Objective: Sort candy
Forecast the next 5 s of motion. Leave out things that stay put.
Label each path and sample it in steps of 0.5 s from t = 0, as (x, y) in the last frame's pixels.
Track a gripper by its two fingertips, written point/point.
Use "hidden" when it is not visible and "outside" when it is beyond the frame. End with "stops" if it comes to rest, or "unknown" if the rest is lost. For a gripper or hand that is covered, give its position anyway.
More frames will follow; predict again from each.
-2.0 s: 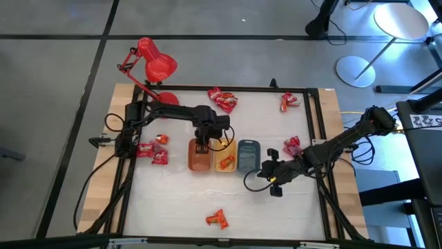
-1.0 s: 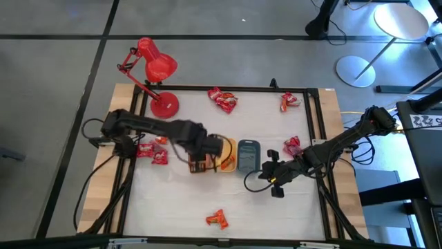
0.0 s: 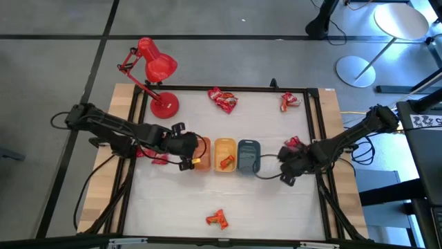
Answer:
pink wrapped candy: (293, 150) hidden hidden hidden hidden hidden (249, 165) (248, 161) stops
robot's left gripper: (194, 144)/(195, 150) (195, 145)/(196, 151) (195, 145)/(196, 151) (195, 145)/(196, 151) (195, 145)/(196, 151) (195, 145)/(196, 151) (197, 150)/(198, 156) (196, 156)/(196, 162) stops
robot's right gripper: (286, 165)/(286, 165) (294, 158)/(297, 156) (290, 154)/(296, 150) (292, 153)/(298, 150) (294, 151)/(295, 151) (276, 149)/(276, 149) (255, 159)/(255, 159) (248, 156)/(248, 156) (250, 153)/(250, 153) (249, 150)/(252, 149) (259, 155)/(260, 154)

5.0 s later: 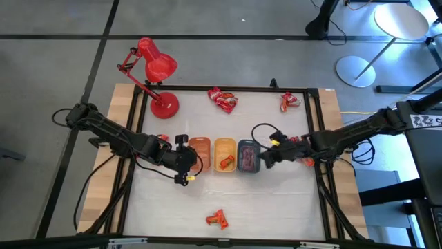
pink wrapped candy: (296, 156) (295, 155) (294, 155) (294, 154) (294, 154) (294, 149) (290, 151) (271, 154) (252, 156) (249, 157) (247, 159)
robot's right gripper: (259, 155)/(260, 154) (285, 152)/(288, 150) (285, 148)/(290, 144) (285, 147)/(286, 142) (284, 147)/(285, 142) (286, 148)/(286, 146) (283, 143)/(283, 143) (274, 142)/(274, 142) (256, 151)/(256, 151) (251, 155)/(251, 155) (248, 157)/(248, 157)

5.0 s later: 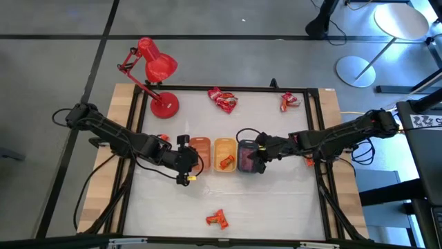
robot's left gripper: (198, 157)/(198, 164) (198, 157)/(198, 164) (198, 157)/(198, 164) (198, 157)/(198, 164) (198, 157)/(198, 164) (197, 157)/(198, 164) (193, 154)/(194, 160) (171, 141)/(174, 146) (163, 129)/(167, 133) (155, 131)/(159, 135) (161, 129)/(165, 133)
robot's right gripper: (248, 157)/(248, 157) (248, 158)/(248, 158) (249, 154)/(249, 154) (250, 151)/(253, 147) (251, 151)/(256, 146) (252, 154)/(255, 148) (258, 171)/(261, 163) (259, 173)/(261, 166) (258, 177)/(260, 169) stops

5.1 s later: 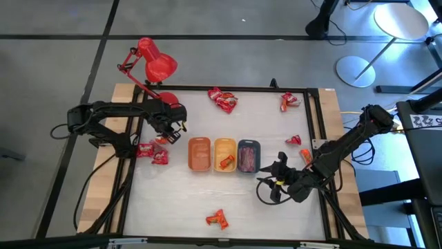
orange wrapped candy: (162, 139) (161, 139) (160, 139) hidden hidden hidden (222, 158) stops
robot's left gripper: (162, 130)/(166, 133) (163, 132)/(167, 136) (159, 138)/(163, 141) (159, 141)/(161, 143) (161, 142)/(161, 142) (186, 152)/(186, 152) (213, 156)/(213, 156) (223, 156)/(223, 156) (225, 156)/(225, 156) (226, 153)/(226, 159) (218, 147)/(218, 154)

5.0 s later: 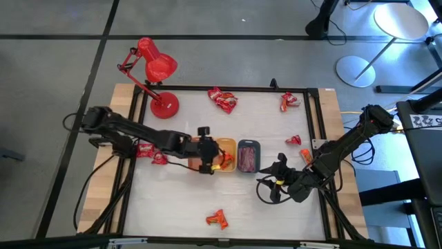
red wrapped candy: (160, 158) (160, 158) (160, 158) (160, 158) (161, 160) (164, 163) (169, 163) (174, 163) (178, 163) stops
robot's left gripper: (218, 147)/(218, 154) (179, 147)/(181, 154) (162, 145)/(164, 151) (160, 149)/(161, 155) (163, 152)/(165, 158) (164, 156)/(165, 157) (165, 158)/(165, 158) (177, 156)/(177, 156) (180, 151)/(180, 152) (176, 152)/(178, 160) (176, 156)/(178, 164)

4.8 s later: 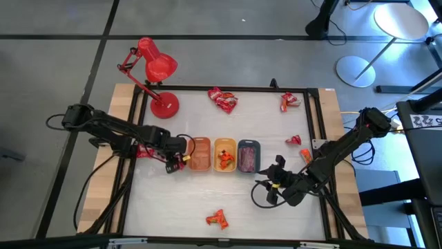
red wrapped candy: (179, 163) (177, 163) (178, 160) (190, 157) (201, 156) stops
robot's left gripper: (174, 155)/(176, 163) (174, 159)/(175, 164) (173, 159)/(173, 159) (194, 151)/(194, 151) (197, 154)/(197, 154) (199, 153)/(199, 157) (198, 151)/(199, 158) (198, 151)/(200, 158) (196, 152)/(199, 160) (183, 159)/(186, 167) (172, 159)/(175, 168)
robot's right gripper: (256, 181)/(258, 173) (256, 181)/(258, 173) (255, 181)/(258, 173) (255, 181)/(258, 173) (255, 181)/(258, 173) (256, 181)/(258, 173) (255, 181)/(258, 173) (255, 181)/(258, 173) (255, 181)/(258, 173) (250, 179)/(252, 171) (246, 173)/(249, 165)

